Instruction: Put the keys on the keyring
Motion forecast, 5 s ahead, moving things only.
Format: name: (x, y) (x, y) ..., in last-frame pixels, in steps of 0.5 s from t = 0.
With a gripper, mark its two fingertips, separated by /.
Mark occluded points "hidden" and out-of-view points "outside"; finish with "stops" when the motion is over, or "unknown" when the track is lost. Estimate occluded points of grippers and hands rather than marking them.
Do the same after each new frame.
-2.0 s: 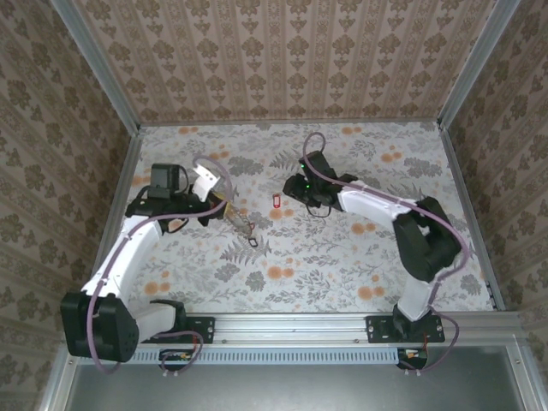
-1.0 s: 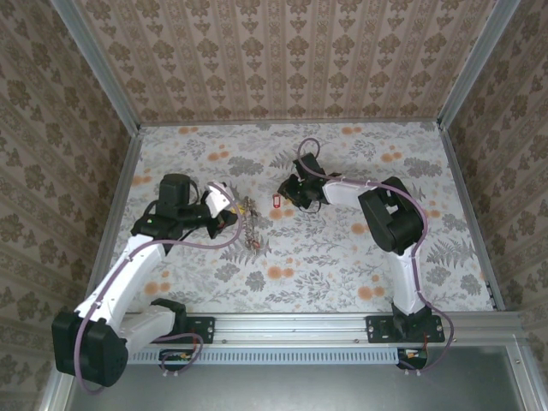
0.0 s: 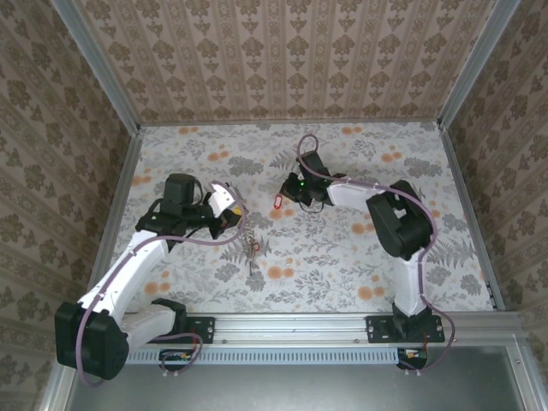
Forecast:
large metal keyring disc: (247, 229) (259, 230) (271, 230) (277, 230) (277, 229) (281, 227) (282, 225) (283, 224) (290, 230) (293, 234) (295, 238)
key with red tag: (278, 200) (281, 211) (283, 222) (282, 220) (282, 219) (283, 217) (287, 214) (289, 216) (294, 218) (298, 224) (301, 231)
robot's left gripper: (244, 213)/(244, 213) (258, 213)/(258, 214) (268, 220)/(268, 220) (274, 216)/(274, 216) (278, 211)/(278, 211) (280, 210)/(280, 210) (281, 207)/(281, 207) (282, 207)/(282, 207) (288, 212)/(288, 212) (294, 222)/(294, 222) (295, 223)/(295, 224)
robot's right gripper: (282, 192)/(283, 192) (274, 197)/(274, 197) (284, 217)/(285, 216) (282, 213)/(282, 213) (281, 210)/(282, 209) (282, 206)/(282, 206) (288, 203)/(289, 203) (289, 207)/(295, 202) (302, 217)/(306, 208) (300, 221)/(302, 212) (300, 222)/(301, 216)

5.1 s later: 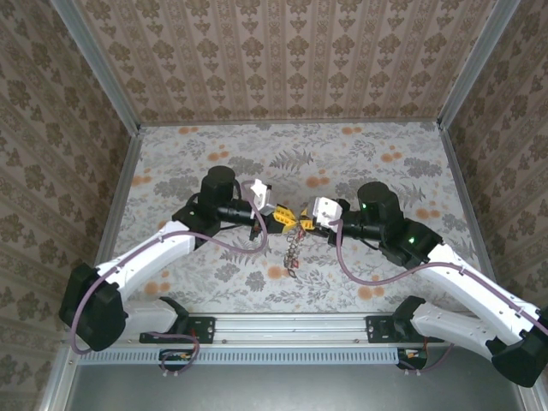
large metal keyring disc: (295, 238) (295, 235) (297, 235) (298, 237) (300, 238) (302, 240) (303, 240) (305, 240) (309, 245) stops
key with red tag: (301, 232) (302, 230) (304, 231) (305, 232) (307, 233) (308, 234) (310, 235) (312, 236) stops
robot's left gripper: (296, 223)/(296, 223) (297, 221)/(297, 222) (299, 222)/(299, 222) (302, 221)/(302, 222) (304, 224)/(304, 224) (305, 225)/(305, 225) (307, 224)/(307, 224) (307, 222)/(306, 227) (313, 225)/(311, 236) (314, 230)/(313, 234) (312, 230)/(312, 230)
robot's right gripper: (300, 222)/(302, 216) (305, 228)/(307, 219) (306, 232)/(307, 225) (305, 230)/(306, 225) (311, 232)/(315, 218) (311, 229)/(314, 218) (309, 227)/(311, 222) (311, 227)/(311, 226) (314, 234)/(314, 234) (316, 233)/(316, 233) (316, 234)/(318, 228)

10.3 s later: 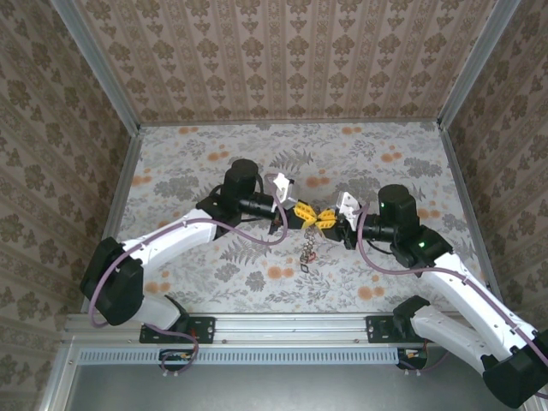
robot's left gripper: (316, 220)/(316, 221) (314, 218)/(313, 225) (312, 227)/(311, 231) (314, 224)/(313, 229) (314, 230)/(314, 232) (310, 229)/(310, 229) (314, 225)/(314, 225) (314, 226)/(314, 226) (310, 221)/(310, 225) (311, 225)/(310, 231) (315, 228)/(315, 229)

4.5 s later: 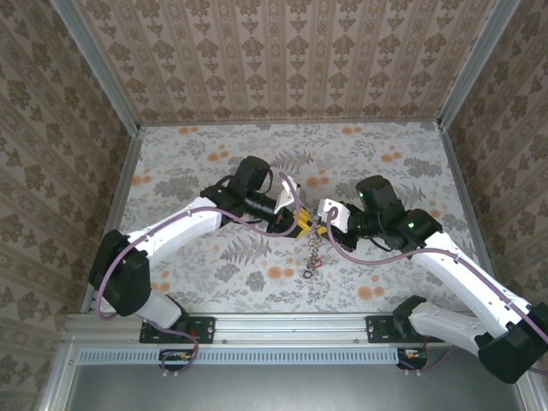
large metal keyring disc: (315, 241) (313, 240) (313, 240) (311, 238) (306, 233) (307, 236) (310, 239) (309, 240) (309, 237) stops

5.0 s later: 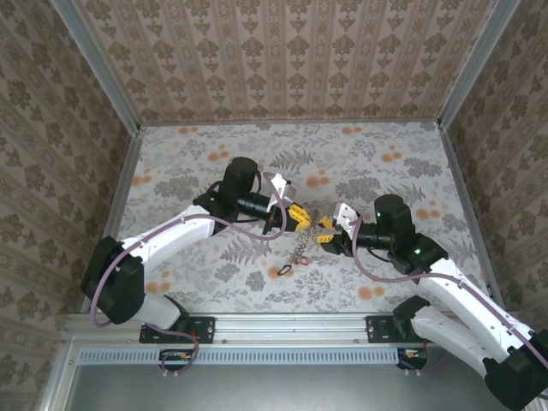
large metal keyring disc: (307, 235) (308, 235) (311, 236) (309, 234) (306, 234) (316, 234) (298, 226) (271, 216) (245, 206) (262, 198) (278, 193)
key with red tag: (313, 233) (314, 231) (320, 238) (314, 234) (313, 235) (318, 238) (300, 232) (277, 223) (253, 214) (274, 206) (299, 209)
robot's left gripper: (309, 223)/(309, 224) (310, 221)/(310, 221) (311, 218)/(311, 219) (311, 219)/(311, 220) (310, 224)/(310, 224) (315, 221)/(314, 226) (296, 194)/(303, 212) (211, 181)/(236, 177) (166, 201)/(190, 187) (160, 206)/(184, 192) (165, 208)/(189, 194)
robot's right gripper: (315, 237)/(319, 224) (310, 237)/(315, 225) (312, 226)/(312, 226) (317, 223)/(317, 223) (325, 222)/(325, 222) (330, 215)/(330, 215) (343, 193)/(342, 193) (325, 165)/(324, 165) (257, 176)/(257, 176) (256, 181)/(256, 181) (287, 171)/(287, 171)

